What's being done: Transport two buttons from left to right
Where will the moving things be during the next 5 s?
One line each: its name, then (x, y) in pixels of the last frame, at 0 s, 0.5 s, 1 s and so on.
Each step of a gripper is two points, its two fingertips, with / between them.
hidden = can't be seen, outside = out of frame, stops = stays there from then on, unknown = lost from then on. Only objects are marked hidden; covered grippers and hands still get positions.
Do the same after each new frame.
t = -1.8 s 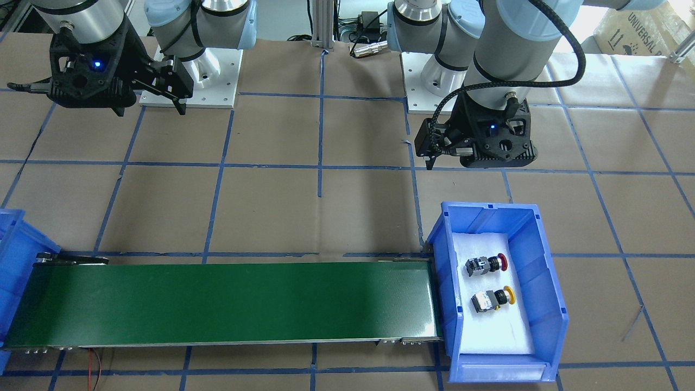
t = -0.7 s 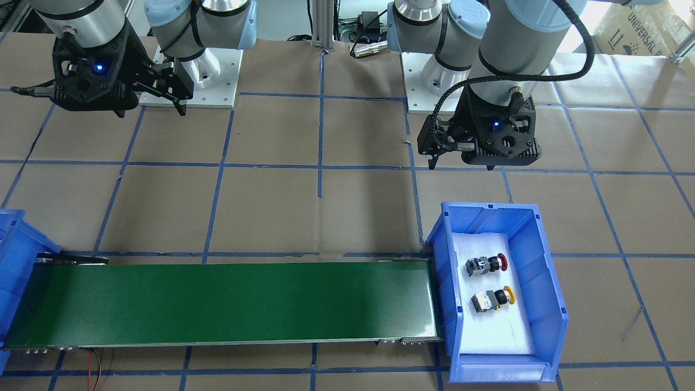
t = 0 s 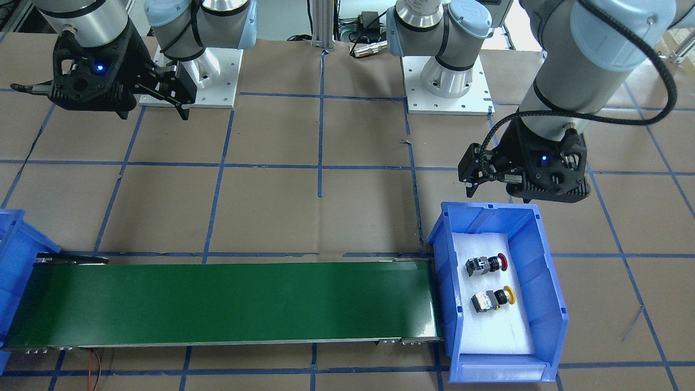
robot's left gripper: (521, 206)/(471, 198) (530, 245)/(487, 216) (505, 283)/(480, 245) (491, 278)/(473, 243) (485, 274)/(469, 244) (484, 272)/(472, 249) (484, 274)/(472, 250) (482, 278)/(469, 252) (477, 273)/(470, 259) (484, 275)/(475, 261) (497, 273)/(482, 262)
robot's right gripper: (185, 121)/(129, 118) (197, 143)/(143, 137) (207, 140)/(152, 136) stops

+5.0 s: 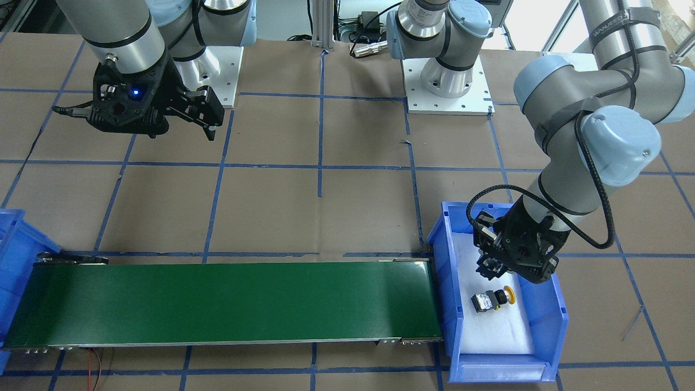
red-capped push button: (496, 265) hidden hidden hidden hidden hidden (356, 285) (351, 285) (345, 286) (339, 286) (332, 286)
robot's left gripper: (494, 272)/(479, 262) (442, 281)/(425, 277) (396, 295)/(379, 294) (386, 294)/(370, 294) (379, 294)/(362, 294) (397, 285)/(355, 284) (477, 277)/(426, 266) (528, 301)/(483, 276) (506, 319)/(479, 281) (499, 317)/(479, 278) (489, 312)/(476, 286)

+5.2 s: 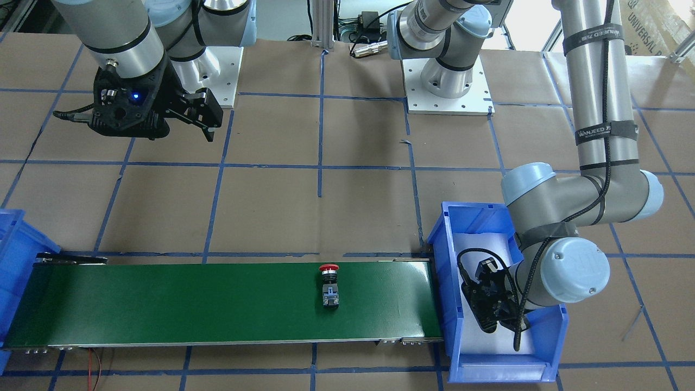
red-capped push button: (330, 286) (323, 286) (316, 286) (311, 286) (304, 286) (296, 286) (290, 286) (283, 287) (278, 287) (270, 287) (262, 287)
yellow-capped push button: hidden hidden hidden hidden hidden (382, 292) (375, 292) (370, 292) (364, 292) (357, 292) (350, 292)
robot's left gripper: (489, 309)/(480, 291) (507, 300)/(490, 285) (467, 292)/(445, 288) (407, 299)/(386, 298) (398, 304)/(374, 302) (426, 276)/(376, 271) (472, 193)/(419, 188) (489, 175)/(437, 171) (487, 170)/(435, 167) (489, 175)/(436, 172) (489, 166)/(436, 163)

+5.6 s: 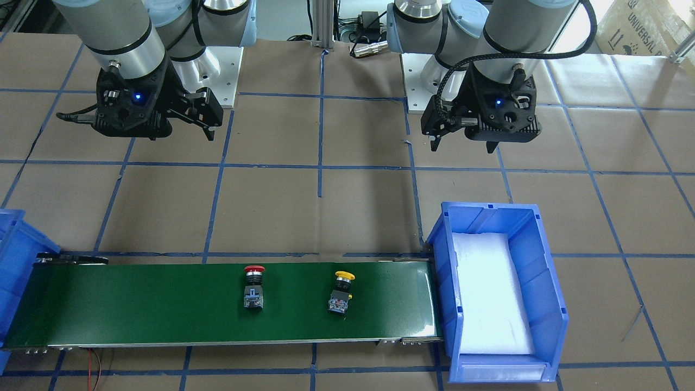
red-capped push button: (253, 287) (247, 287) (240, 287) (234, 288) (227, 288) (220, 288) (213, 288) (207, 289) (200, 290) (173, 293) (117, 300)
yellow-capped push button: (341, 292) (335, 293) (328, 293) (322, 293) (315, 293) (309, 293) (302, 293) (295, 294) (288, 294) (281, 294) (273, 294)
robot's right gripper: (209, 137)/(156, 136) (210, 137)/(157, 137) (210, 137)/(157, 137) (210, 139)/(157, 138) (211, 162)/(158, 162) (216, 219)/(167, 219) (223, 257)/(177, 257) (224, 274)/(178, 274) (223, 279)/(180, 279) (195, 288)/(178, 288) (119, 291)/(100, 291)

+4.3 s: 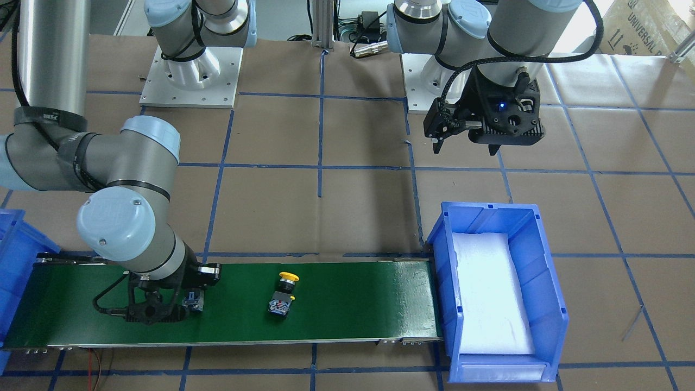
red-capped push button: (195, 290) (126, 299) hidden hidden hidden hidden hidden hidden hidden hidden hidden
yellow-capped push button: (283, 294) (276, 294) (269, 294) (263, 294) (257, 294) (250, 295) (241, 295) (233, 295) (227, 295) (220, 295) (216, 295)
robot's right gripper: (208, 284)/(187, 284) (149, 292)/(130, 292) (44, 289)/(22, 290) outside outside outside outside outside (78, 269)/(16, 280) (190, 288)/(136, 293) (230, 298)/(181, 295)

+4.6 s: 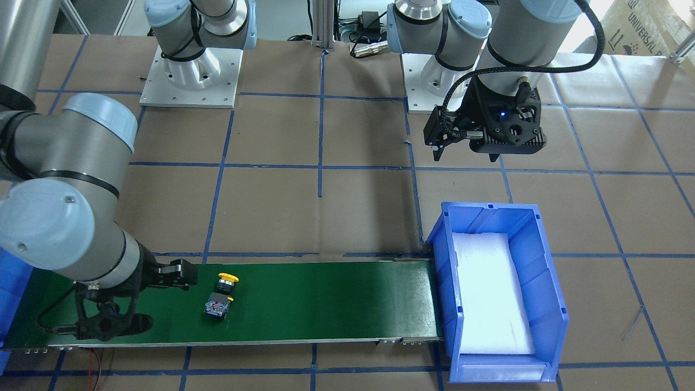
yellow-capped push button: (220, 295) (214, 295) (206, 295) (194, 293) hidden hidden hidden hidden hidden hidden hidden
robot's right gripper: (201, 292)/(149, 295) (230, 302)/(183, 299) (211, 313)/(178, 308) (197, 312)/(176, 309) (145, 307)/(121, 306) (24, 304)/outside outside outside outside outside outside

